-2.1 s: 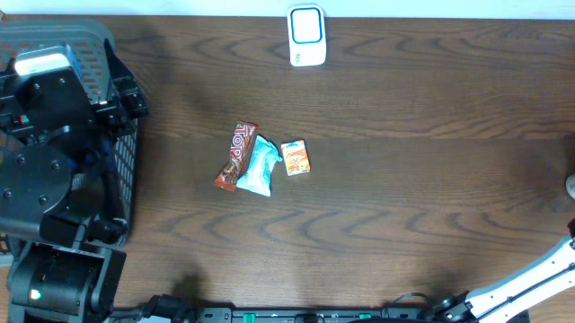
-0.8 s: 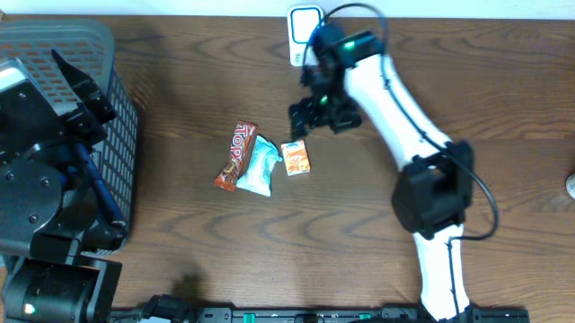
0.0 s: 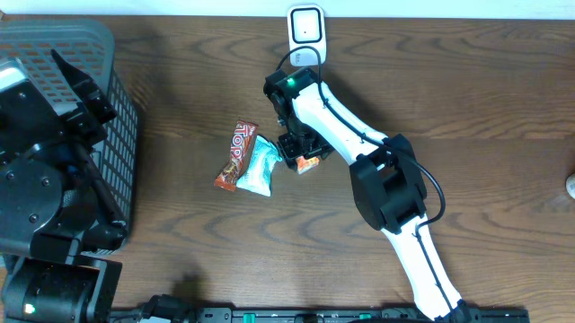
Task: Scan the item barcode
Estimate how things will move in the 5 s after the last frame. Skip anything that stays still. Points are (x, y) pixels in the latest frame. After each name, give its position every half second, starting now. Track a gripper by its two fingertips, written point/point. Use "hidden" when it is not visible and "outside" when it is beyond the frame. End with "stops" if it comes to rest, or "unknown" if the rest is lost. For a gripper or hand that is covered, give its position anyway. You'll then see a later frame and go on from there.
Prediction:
small orange packet: (304, 157) (311, 153) (315, 150) (314, 149) (314, 149) (325, 160) (337, 170) (347, 178) (355, 177) (363, 176) (367, 176)
robot's left gripper: outside/(53, 56) outside/(53, 56) outside/(53, 57) outside/(53, 57) outside/(53, 56) outside/(52, 55) outside/(53, 56) outside/(53, 56) outside/(53, 56) outside/(60, 47) outside/(64, 45)
robot's right gripper: (298, 169)/(321, 159) (325, 166)/(350, 151) (305, 154)/(325, 148) (292, 118)/(292, 118) (304, 119)/(304, 119) (306, 157)/(306, 157) (336, 176)/(336, 176) (331, 190)/(331, 190) (369, 181)/(369, 181) (365, 156)/(387, 153) (395, 151)/(453, 159)

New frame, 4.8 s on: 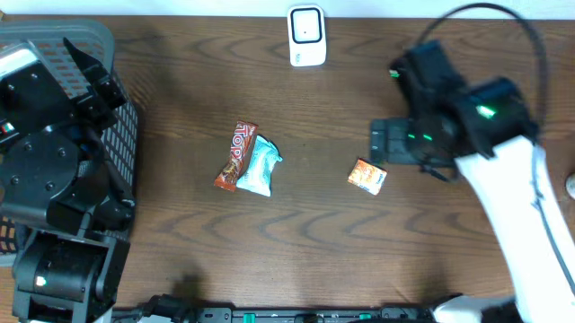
small orange packet: (367, 176) (367, 176) (367, 176) (367, 176) (367, 176) (368, 178) (368, 183) (365, 184) (355, 155) (345, 127) (337, 59)
robot's right gripper: (378, 149)/(435, 152) (392, 144)/(446, 159) (358, 164)/(398, 181) (349, 164)/(386, 184) (351, 169)/(389, 186) (355, 175)/(382, 186) (358, 187)/(382, 194) (350, 189)/(374, 197) (347, 191)/(370, 198) (335, 143)/(356, 149) (320, 51)/(340, 52)

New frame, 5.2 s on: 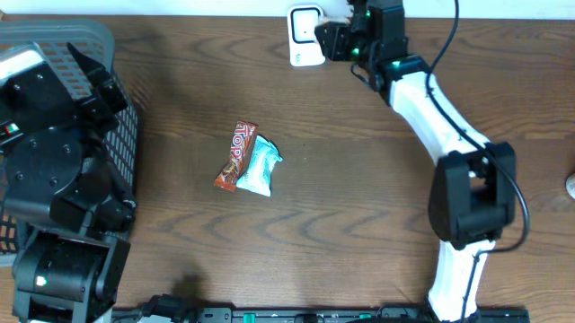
small orange packet: (334, 22) (322, 13) (313, 14) hidden hidden (541, 159) (545, 156) stops
robot's left gripper: outside/(69, 50) outside/(72, 51) outside/(78, 48) (2, 77)/(80, 47) (1, 76)/(79, 45) (0, 76)/(78, 43) (0, 76)/(78, 43) (3, 72)/(81, 40) outside/(64, 45) outside/(49, 54) outside/(48, 54)
robot's right gripper: (316, 29)/(335, 28) (307, 14)/(323, 14) (299, 13)/(315, 13) (315, 29)/(329, 29) (472, 32)/(491, 37) (548, 125)/(565, 136) (536, 122)/(569, 150) (402, 85)/(445, 102) (279, 151)/(321, 144) (263, 156)/(269, 156) (256, 164)/(256, 164)

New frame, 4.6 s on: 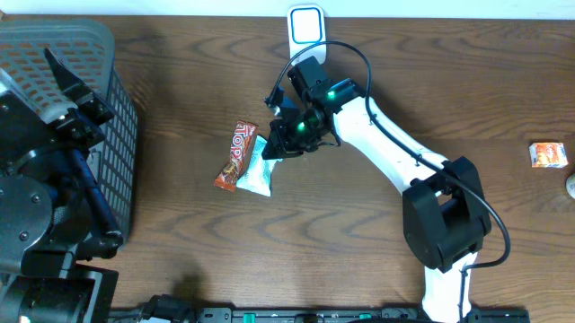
light blue packet: (260, 166) (260, 167) (266, 169) (269, 170) (265, 170) (258, 170) (252, 173) (252, 173) (252, 173) (251, 173) (273, 179)
robot's right gripper: (263, 157)/(263, 157) (259, 173)/(259, 173) (265, 179)/(265, 179) (269, 155)/(300, 157) (271, 170)/(299, 174) (252, 171)/(271, 179) (264, 178)/(264, 178) (273, 167)/(283, 168) (251, 166)/(284, 170) (245, 164)/(265, 168) (274, 177)/(274, 177)

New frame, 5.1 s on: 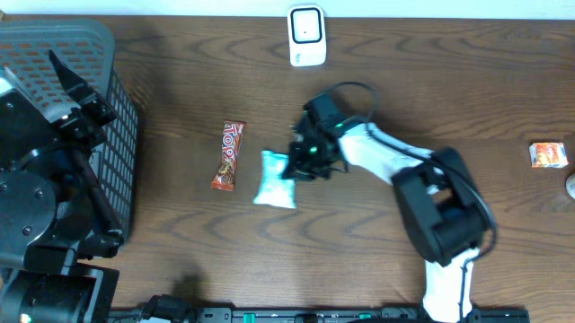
light blue packet: (277, 179) (312, 170) (307, 170) (307, 170) (304, 171) (299, 168) (313, 139) (320, 126) (314, 101) (305, 72) (311, 33)
robot's left gripper: outside/(52, 56) outside/(58, 53) outside/(58, 52) outside/(61, 50) outside/(61, 50) outside/(61, 50) outside/(61, 50) outside/(62, 50) outside/(67, 55) stops
robot's right gripper: (286, 177)/(286, 177) (319, 165)/(319, 165) (312, 166)/(347, 171) (307, 170)/(339, 174) (295, 171)/(310, 174) (301, 177)/(301, 177) (319, 139)/(319, 139) (324, 133)/(324, 133) (310, 145)/(310, 145) (309, 80)/(309, 80) (314, 22)/(314, 22)

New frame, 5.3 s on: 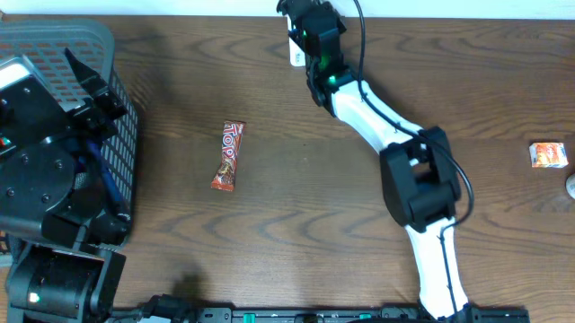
light blue packet: hidden (311, 13) (317, 54) (321, 78) (322, 78) (322, 78) (322, 77) (350, 93) (377, 109) hidden (514, 154)
robot's left gripper: outside/(67, 55) outside/(67, 55) outside/(68, 55) outside/(68, 54) outside/(68, 54) outside/(68, 55) (1, 83)/(78, 50) (3, 82)/(80, 49) (3, 82)/(79, 49) stops
robot's right gripper: outside (313, 20)/(313, 20) (318, 34)/(318, 34) (425, 45)/(433, 43) (328, 88)/(368, 79) (295, 93)/(329, 76) (302, 90)/(328, 76) (328, 93)/(329, 93) (415, 118)/(416, 118) (497, 127)/(507, 128) (470, 89)/(519, 105)

